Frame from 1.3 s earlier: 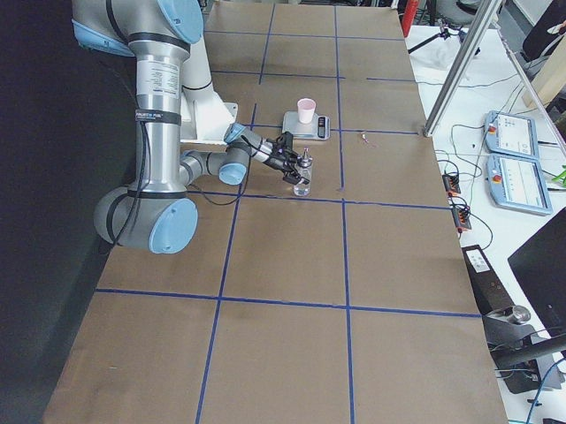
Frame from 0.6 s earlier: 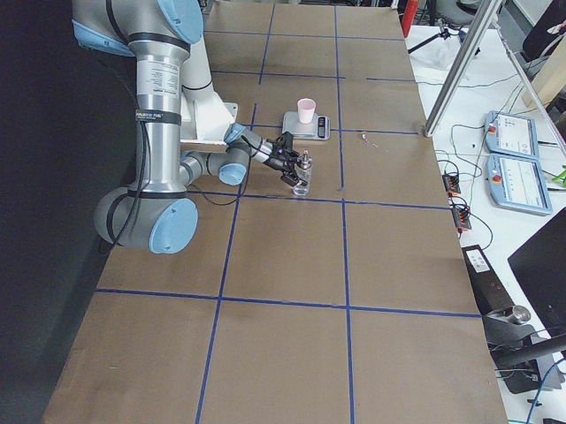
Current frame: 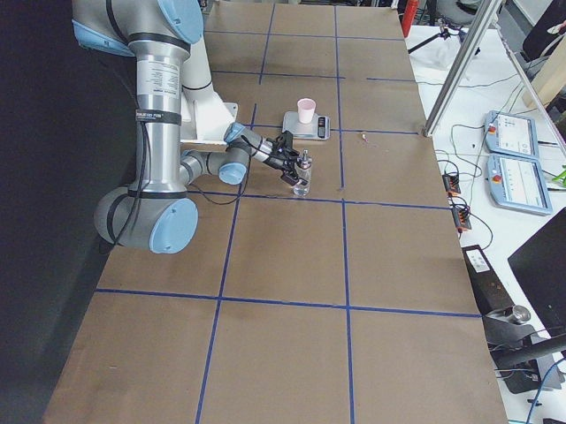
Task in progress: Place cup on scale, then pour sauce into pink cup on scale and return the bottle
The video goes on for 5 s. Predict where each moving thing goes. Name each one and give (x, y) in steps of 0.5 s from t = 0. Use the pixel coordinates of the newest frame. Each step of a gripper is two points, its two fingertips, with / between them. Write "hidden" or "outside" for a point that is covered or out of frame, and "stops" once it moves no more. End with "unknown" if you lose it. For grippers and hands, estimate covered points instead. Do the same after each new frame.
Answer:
black robot gripper: (306, 183)/(308, 165) (302, 184)/(304, 166) (299, 185)/(301, 167) (292, 190)/(294, 171) (281, 198)/(283, 179) (293, 216)/(297, 204) (311, 237)/(315, 233) (329, 265)/(332, 263) (307, 305)/(308, 302) (295, 327)/(295, 324) (301, 321)/(301, 318)

